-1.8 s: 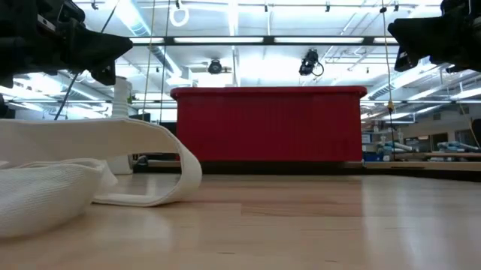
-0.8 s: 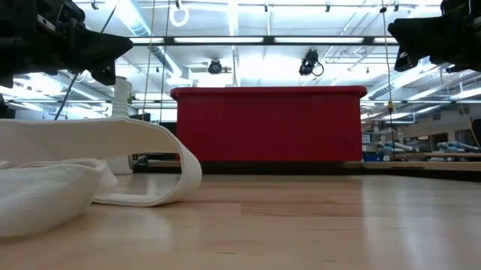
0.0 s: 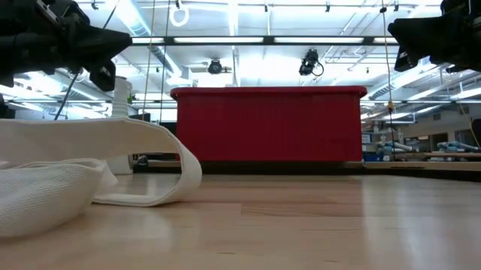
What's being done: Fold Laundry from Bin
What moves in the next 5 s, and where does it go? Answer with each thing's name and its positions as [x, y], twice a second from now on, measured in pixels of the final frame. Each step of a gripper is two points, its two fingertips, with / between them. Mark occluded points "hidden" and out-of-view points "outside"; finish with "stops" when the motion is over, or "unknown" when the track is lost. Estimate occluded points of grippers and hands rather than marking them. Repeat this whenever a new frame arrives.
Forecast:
blue plaid pants: hidden hidden hidden hidden hidden hidden hidden hidden hidden [284, 97] [271, 57]
robot's left gripper: [132, 41]/[129, 38] [131, 37]/[129, 34] [126, 2]/outside [147, 22]/[148, 20] [197, 47]/[199, 46] [215, 54]/[216, 53] [217, 63]/[218, 63] [219, 59]/[220, 59] [219, 64]/[220, 64] [217, 33]/[218, 33] outside
robot's right gripper: [392, 25]/[387, 29] [398, 7]/[392, 12] outside outside [322, 10]/[324, 12] [298, 37]/[300, 37] [277, 77]/[281, 76] [257, 92]/[266, 90] [267, 110]/[273, 106] [270, 56]/[270, 56] outside

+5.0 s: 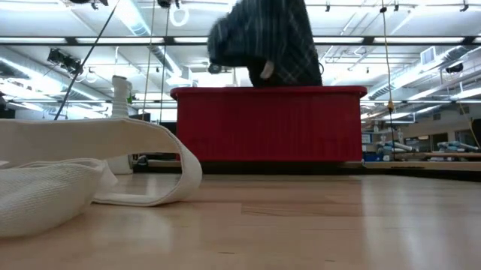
blue plaid pants: [271, 57] [275, 52] [279, 47] stops
robot's left gripper: outside outside outside [205, 8]/[199, 26] outside/[210, 12] outside outside [228, 5]/[222, 26] [229, 5]/[219, 35] outside outside

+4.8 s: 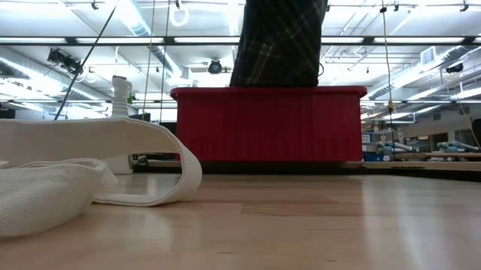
blue plaid pants: [278, 48] [276, 48] [275, 48] [276, 49] [278, 51] [276, 57] [257, 77] [239, 97] [237, 104] [241, 100] [245, 96]
robot's left gripper: outside outside outside outside outside outside outside [211, 5]/[211, 5] [223, 27]/[223, 27] [219, 15]/[219, 15] [219, 11]/[219, 11]
robot's right gripper: outside outside outside outside outside outside outside [303, 8]/[300, 13] [309, 55]/[309, 52] [258, 86]/[262, 74] [218, 103]/[224, 67]

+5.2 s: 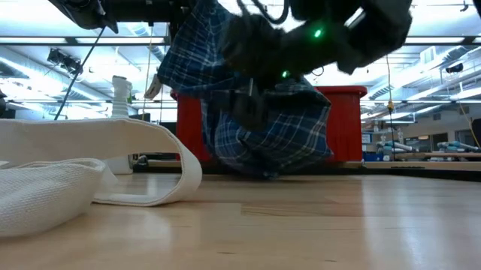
blue plaid pants: [247, 94] [253, 91] [259, 82] [260, 66] [260, 49] [257, 44] [253, 46] [254, 46] [242, 51] [204, 76] [180, 120]
robot's left gripper: [218, 7]/[218, 6] outside outside outside outside outside outside outside outside outside outside
robot's right gripper: [218, 110]/[224, 73] [232, 89]/[241, 70] [249, 11]/[250, 9] outside outside outside outside outside outside outside outside

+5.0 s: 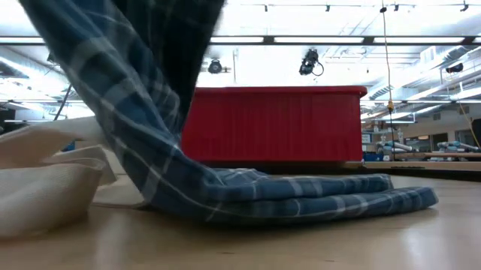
blue plaid pants: [180, 120] [238, 116] [226, 118] [214, 120] [214, 124] [218, 128] [215, 132] [208, 135] [203, 138] [194, 137] [198, 139]
robot's left gripper: outside outside outside outside outside outside outside [215, 11]/[214, 11] [200, 52]/[182, 48] [124, 50]/[63, 38] [129, 66]/[83, 66]
robot's right gripper: outside outside outside outside outside [260, 29]/[261, 26] [297, 76]/[289, 72] [333, 97]/[320, 90] [326, 85]/[315, 81] [303, 89]/[290, 94] [332, 208]/[311, 196]

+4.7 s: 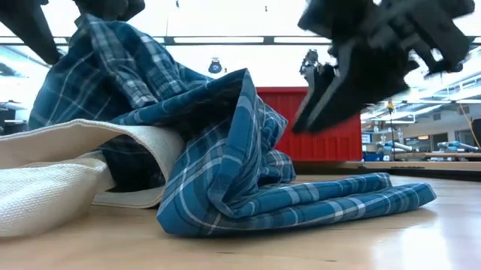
blue plaid pants: [193, 139] [218, 139] [294, 140] [291, 143] [284, 149] [285, 149] [283, 152] [280, 153] [270, 154] [265, 155] [261, 157]
robot's left gripper: [112, 70]/[59, 66] [152, 62]/[118, 67] [157, 95]/[137, 108] [172, 163]/[157, 175] [152, 174]/[137, 186] [162, 150]/[148, 160] [176, 173]/[167, 184] [163, 173]/[156, 187] [146, 169]/[139, 185] [137, 169]/[132, 185] [129, 164]/[122, 180]
robot's right gripper: [310, 143]/[294, 142] [367, 200]/[349, 189] [432, 153]/[420, 143] [370, 175]/[362, 171] [441, 179]/[438, 167] [362, 138]/[365, 135] [355, 188]/[357, 180] [386, 146]/[393, 138] [347, 172]/[351, 165] [407, 175]/[413, 165] [345, 136]/[350, 137]

